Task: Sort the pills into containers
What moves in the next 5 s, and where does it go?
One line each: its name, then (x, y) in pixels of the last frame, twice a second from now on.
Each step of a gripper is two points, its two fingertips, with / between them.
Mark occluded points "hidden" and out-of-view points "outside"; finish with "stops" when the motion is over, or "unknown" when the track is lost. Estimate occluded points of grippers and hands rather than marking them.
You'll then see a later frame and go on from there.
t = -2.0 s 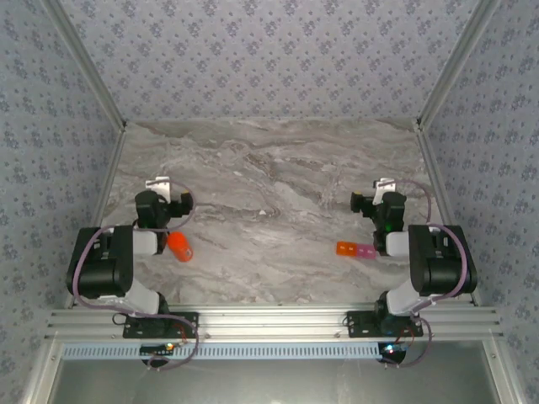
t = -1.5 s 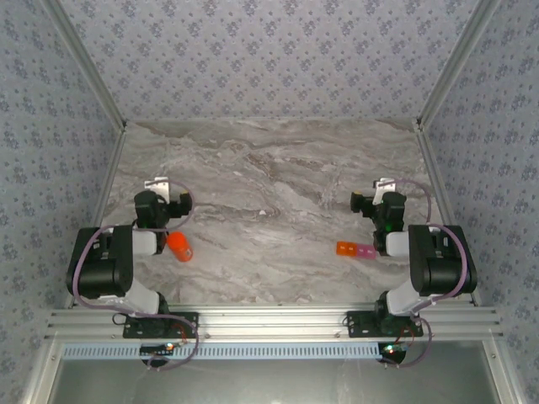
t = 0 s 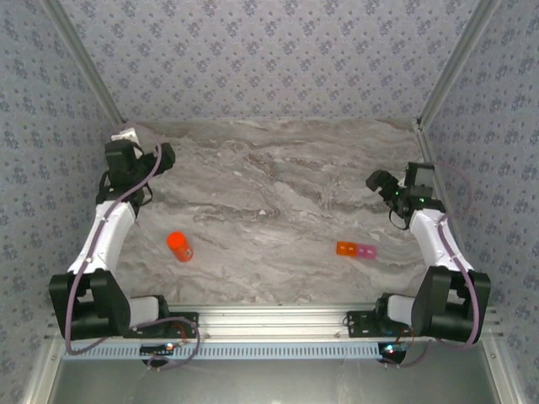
orange and pink pill organizer: (356, 250) (356, 250) (356, 250) (345, 250) (326, 249) (308, 248) (288, 246) (275, 244) stops
robot's left gripper: (138, 159)/(166, 149) (193, 165)/(220, 159) (219, 171)/(246, 168) (224, 171)/(252, 168) (228, 173)/(255, 170) (228, 177)/(255, 170) (224, 182)/(252, 175) (224, 184)/(251, 175) (218, 184)/(246, 176) stops
robot's right gripper: (372, 181)/(392, 199) (364, 227)/(388, 246) (355, 230)/(378, 249) (343, 230)/(367, 248) (316, 227)/(340, 243) (316, 234)/(341, 249) (293, 237)/(319, 249) (264, 229)/(292, 240) (272, 232)/(300, 223) (273, 255)/(292, 236) (273, 256)/(290, 235)

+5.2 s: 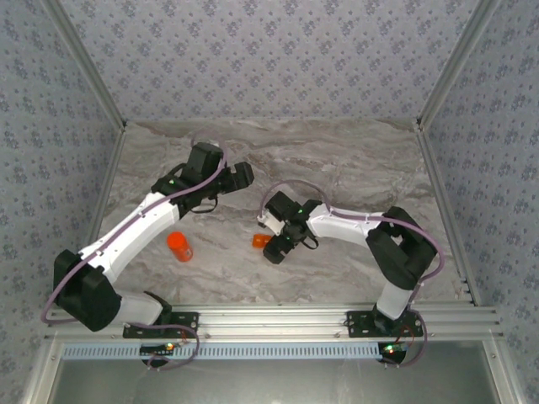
orange and pink pill organizer: (272, 243) (273, 239) (275, 235) (275, 235) (275, 236) (275, 235) (278, 228) (284, 210) (282, 200) stops
robot's left gripper: (220, 182)/(247, 173) (221, 182)/(248, 172) (223, 181)/(249, 171) (223, 181)/(250, 171) (224, 183)/(250, 172) (224, 183)/(251, 172) (223, 185)/(247, 170) (248, 184)/(267, 166) (262, 183)/(276, 163) (266, 184)/(279, 163) (268, 184)/(281, 164)
robot's right gripper: (272, 255)/(288, 236) (274, 250)/(288, 237) (276, 250)/(292, 241) (275, 247)/(292, 238) (275, 248)/(291, 239) (275, 248)/(289, 239) (279, 245)/(289, 239) (283, 213)/(293, 210) (279, 209)/(289, 207) stops

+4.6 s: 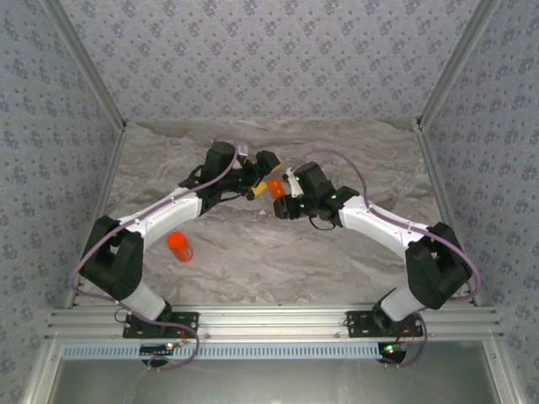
orange and pink pill organizer: (280, 199) (280, 199) (280, 199) (280, 199) (278, 213) (277, 223) (279, 224) (280, 226) (281, 222) (283, 218) (285, 215)
robot's left gripper: (267, 184)/(280, 164) (269, 184)/(282, 164) (270, 185)/(284, 165) (278, 183)/(291, 162) (254, 175)/(268, 154) (241, 180)/(258, 160) (240, 179)/(257, 160) (233, 183)/(253, 165) (231, 186)/(252, 170) (231, 196)/(257, 188) (241, 211)/(269, 217)
robot's right gripper: (276, 208)/(286, 206) (276, 208)/(286, 206) (276, 209)/(286, 207) (275, 209)/(284, 208) (276, 216)/(285, 214) (276, 239)/(286, 233) (273, 244)/(290, 232) (288, 237)/(307, 227) (296, 218)/(316, 212) (299, 208)/(319, 206) (291, 205)/(311, 204)

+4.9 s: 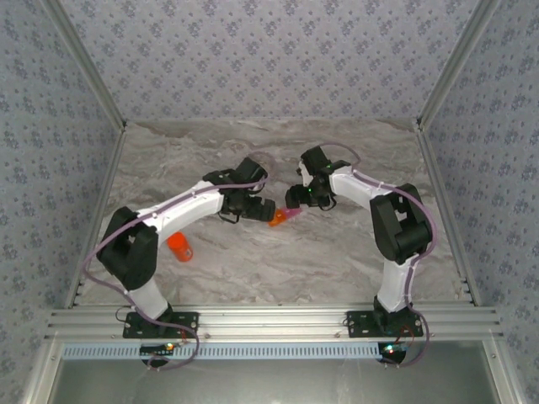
robot's left gripper: (239, 210)/(267, 214) (244, 214)/(271, 224) (246, 217)/(272, 226) (247, 219)/(273, 229) (243, 213)/(270, 222) (241, 203)/(268, 211) (236, 201)/(263, 208) (236, 203)/(263, 209) (240, 183)/(267, 188) (198, 163)/(228, 158) (164, 170)/(193, 157)
robot's right gripper: (291, 205)/(311, 204) (291, 208)/(311, 206) (291, 209)/(310, 207) (290, 208)/(309, 207) (289, 209)/(308, 207) (289, 209)/(308, 207) (289, 209)/(308, 207) (288, 209)/(308, 207) (288, 205)/(307, 203) (278, 214)/(298, 211) (265, 229)/(285, 227)

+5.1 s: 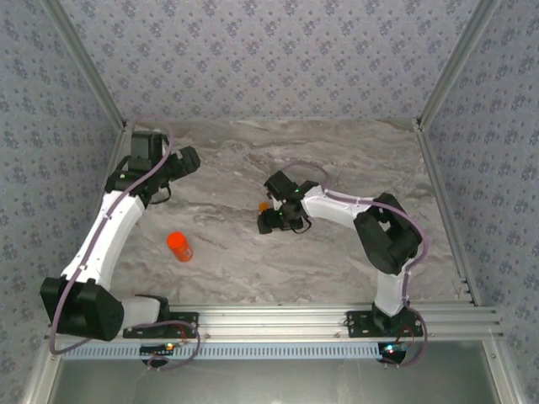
orange and pink pill organizer: (281, 215) (278, 210) (277, 208) (276, 209) (277, 208) (284, 207) (291, 205) (293, 203) (294, 203) hidden (294, 203)
robot's left gripper: (164, 170)/(192, 157) (165, 176)/(191, 162) (167, 180)/(193, 165) (169, 181)/(195, 166) (171, 181)/(196, 166) (171, 180)/(196, 165) (172, 180)/(197, 165) (173, 181)/(197, 166) (165, 177)/(189, 162) (135, 176)/(156, 156) (127, 179)/(145, 157)
robot's right gripper: (264, 230)/(284, 227) (256, 223)/(276, 220) (254, 219)/(273, 217) (257, 203)/(285, 197) (259, 208)/(285, 197) (269, 209)/(294, 199) (276, 205)/(302, 197) (275, 202)/(302, 195) (252, 190)/(280, 182) (188, 219)/(214, 202) (174, 246)/(196, 225)

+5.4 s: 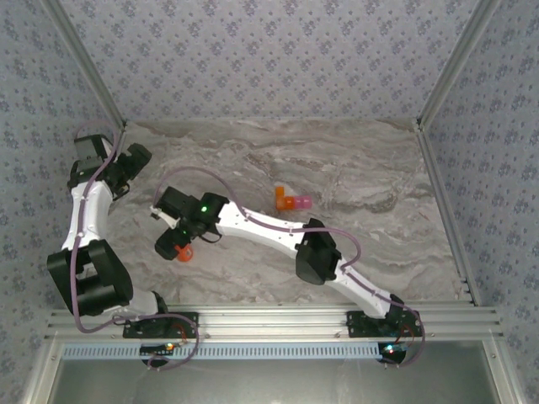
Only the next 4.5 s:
orange pill bottle: (179, 247) (180, 246) (180, 246) (202, 213) (257, 168) (281, 152) (288, 146) (288, 150) (286, 156) (285, 158)
robot's left gripper: (127, 178)/(145, 156) (130, 178)/(147, 156) (131, 176)/(148, 153) (140, 172)/(157, 151) (191, 172)/(214, 161) (217, 165)/(242, 164) (259, 165)/(276, 175) (271, 156)/(285, 172) (279, 158)/(290, 176) (281, 161)/(289, 174)
robot's right gripper: (166, 249)/(186, 228) (168, 251)/(184, 235) (170, 250)/(181, 239) (192, 212)/(205, 203) (250, 158)/(264, 154) (284, 138)/(298, 137) (290, 134)/(302, 136) (288, 137)/(298, 141) (281, 148)/(291, 151) (278, 153)/(289, 156)

